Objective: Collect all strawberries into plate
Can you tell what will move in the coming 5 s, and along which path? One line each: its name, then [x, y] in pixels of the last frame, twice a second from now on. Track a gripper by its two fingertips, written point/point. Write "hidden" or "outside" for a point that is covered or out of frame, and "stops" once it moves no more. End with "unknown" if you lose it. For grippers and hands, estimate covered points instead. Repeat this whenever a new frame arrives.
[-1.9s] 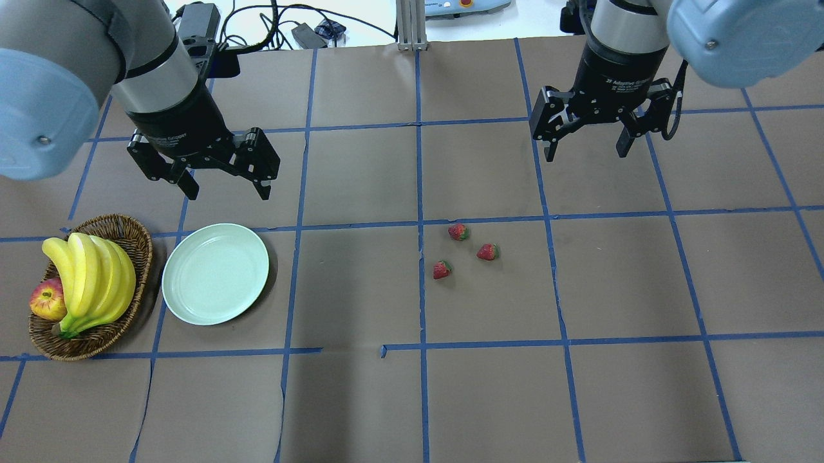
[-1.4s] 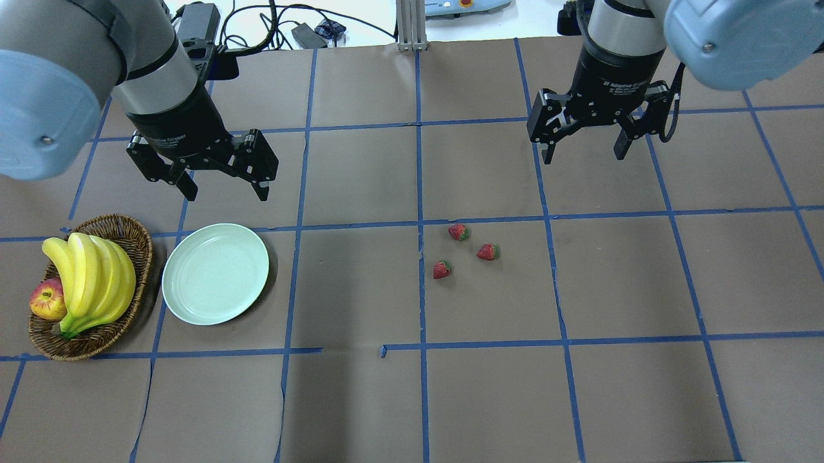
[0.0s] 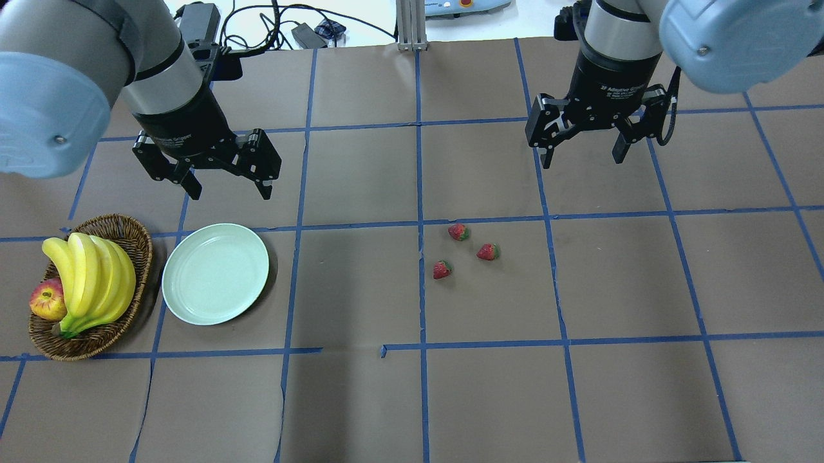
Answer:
red strawberry: [488, 252] [488, 252] [488, 252] [488, 252] [488, 252] [488, 252] [488, 252] [491, 251] [496, 237] [498, 215] [450, 207]
robot's left gripper: [202, 195]/[266, 193] [204, 196]/[268, 195] [205, 198]/[269, 197] [206, 201]/[270, 199] [208, 204]/[270, 202] [208, 206]/[271, 205] [210, 211]/[272, 210] [210, 211]/[272, 209] [209, 208]/[271, 206] [203, 201]/[266, 199] [184, 196]/[246, 191]
robot's right gripper: [547, 164]/[613, 159] [533, 174]/[597, 168] [503, 198]/[561, 189] [487, 227]/[535, 213] [481, 242]/[523, 225] [475, 254]/[513, 239] [476, 262]/[510, 249] [485, 261]/[499, 256] [492, 238]/[507, 232] [482, 209]/[499, 203] [430, 222]/[446, 216]

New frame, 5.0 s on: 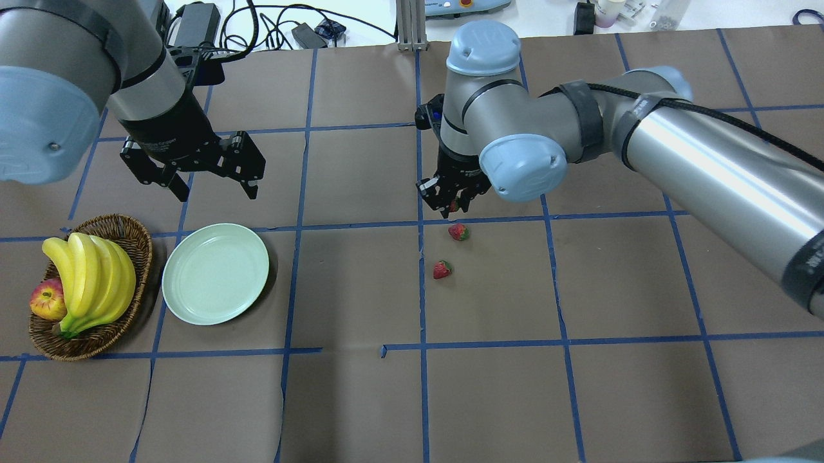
red strawberry: [452, 206] [417, 229] [385, 251] stops
robot's left gripper: [185, 196]/[247, 192] [181, 194]/[243, 189] [183, 195]/[244, 190] [184, 196]/[245, 191] [186, 197]/[246, 192] [189, 192]/[249, 188] [197, 192]/[257, 188] [204, 194]/[263, 191] [212, 197]/[271, 195] [222, 204]/[280, 203] [223, 206]/[281, 205]
robot's right gripper: [432, 221]/[448, 215] [393, 246]/[409, 240] [381, 259]/[396, 253] [378, 265]/[397, 257] [365, 256]/[409, 238] [409, 211]/[457, 196] [429, 206]/[478, 201] [433, 219]/[480, 214] [444, 229]/[489, 223] [447, 236]/[490, 230] [447, 239]/[485, 234]

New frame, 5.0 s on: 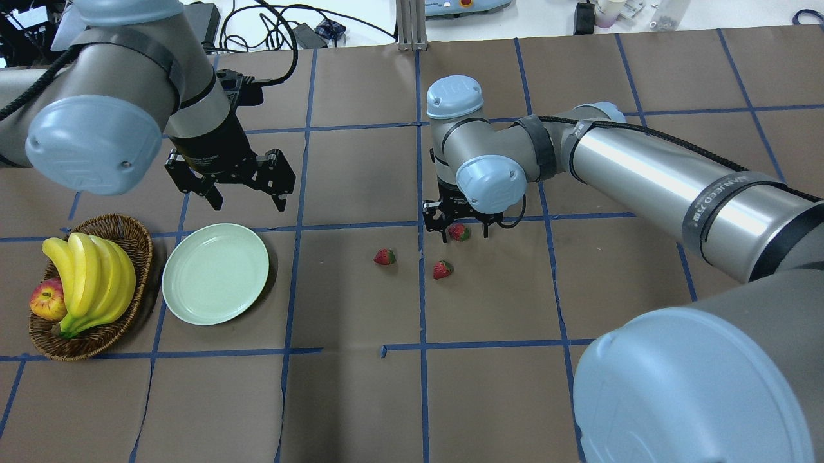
red strawberry: [458, 232] [462, 232] [456, 207] [440, 186] [411, 196] [353, 227] [347, 239] [342, 251] [328, 258] stops
robot's left gripper: [223, 206]/[281, 205] [223, 207]/[281, 207] [223, 206]/[281, 206] [210, 203]/[269, 203] [170, 192]/[229, 191] [161, 197]/[217, 195] [163, 200]/[219, 199] stops
robot's right gripper: [448, 239]/[485, 234] [453, 240]/[473, 237] [453, 224]/[470, 222] [432, 194]/[449, 193] [391, 208]/[408, 206] [346, 235]/[364, 232] [337, 256]/[354, 253] [329, 265]/[354, 259] [315, 256]/[362, 245] [367, 213]/[418, 204] [431, 224]/[480, 217]

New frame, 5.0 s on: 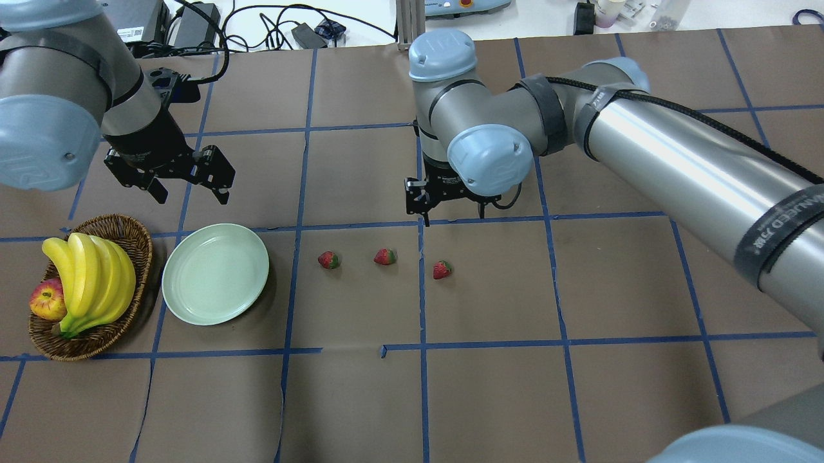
red strawberry: [442, 270] [442, 270] [442, 270] [442, 270] [443, 270] [445, 270] [441, 249] [412, 220] [383, 228] [354, 245] [347, 257]
robot's right gripper: [429, 222]/[478, 215] [441, 248]/[490, 245] [428, 254]/[476, 261] [428, 269]/[475, 278] [427, 270]/[470, 278] [438, 274]/[457, 278] [436, 258]/[452, 261] [407, 219]/[423, 222] [365, 234]/[381, 236] [345, 251]/[361, 252] [338, 260]/[360, 262]

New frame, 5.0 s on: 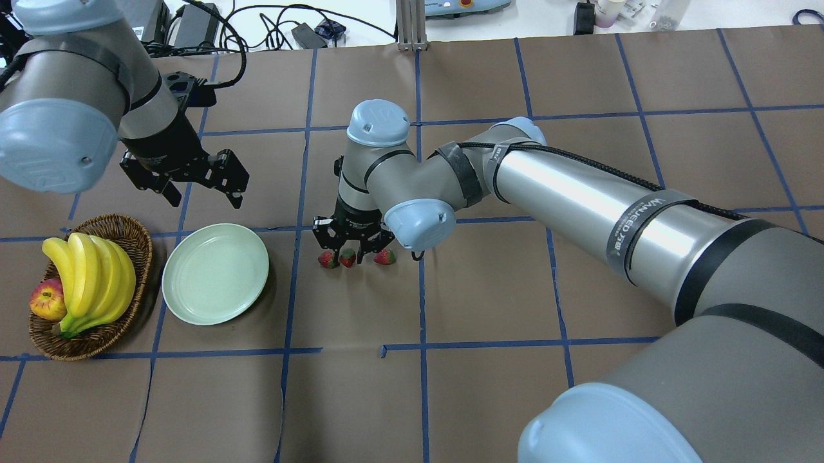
red strawberry: [328, 260] [328, 260] [328, 260] [328, 260] [328, 260] [328, 260] [328, 260] [328, 260] [328, 260] [325, 256] [318, 246]
robot's left gripper: [182, 203]/[238, 204] [184, 204]/[239, 204] [187, 204]/[243, 202] [220, 202]/[274, 194] [257, 213]/[309, 199] [289, 219]/[336, 220] [311, 229]/[346, 246] [316, 249]/[343, 272] [318, 252]/[343, 275] [321, 251]/[342, 272] [310, 254]/[319, 263]
robot's right gripper: [338, 260]/[360, 262] [337, 254]/[368, 256] [359, 225]/[411, 226] [445, 195]/[501, 193] [491, 187]/[551, 182] [523, 192]/[586, 184] stops

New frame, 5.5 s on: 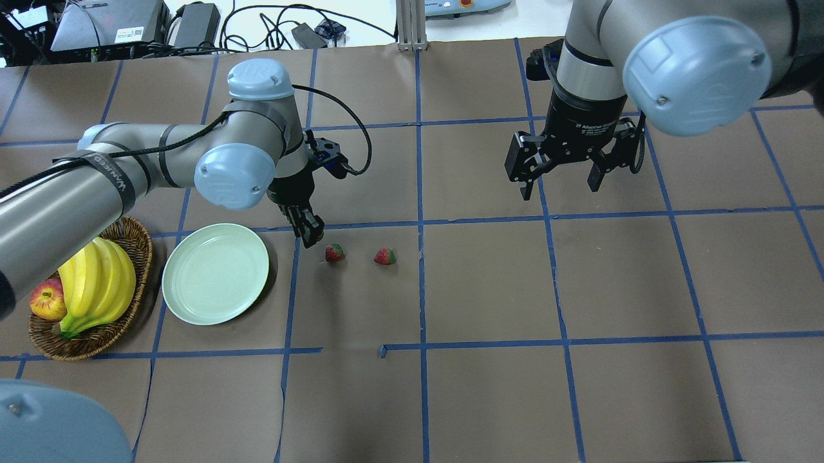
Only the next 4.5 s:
red strawberry: [310, 235] hidden hidden [205, 264] [192, 267] stops
robot's left gripper: [302, 236]/[310, 244] [242, 233]/[250, 242] [191, 254]/[197, 262] [186, 253]/[200, 272] [202, 222]/[229, 244] [254, 209]/[288, 223] [307, 211]/[341, 219] [323, 227]/[355, 236] [324, 238]/[356, 250] [323, 245]/[344, 255]

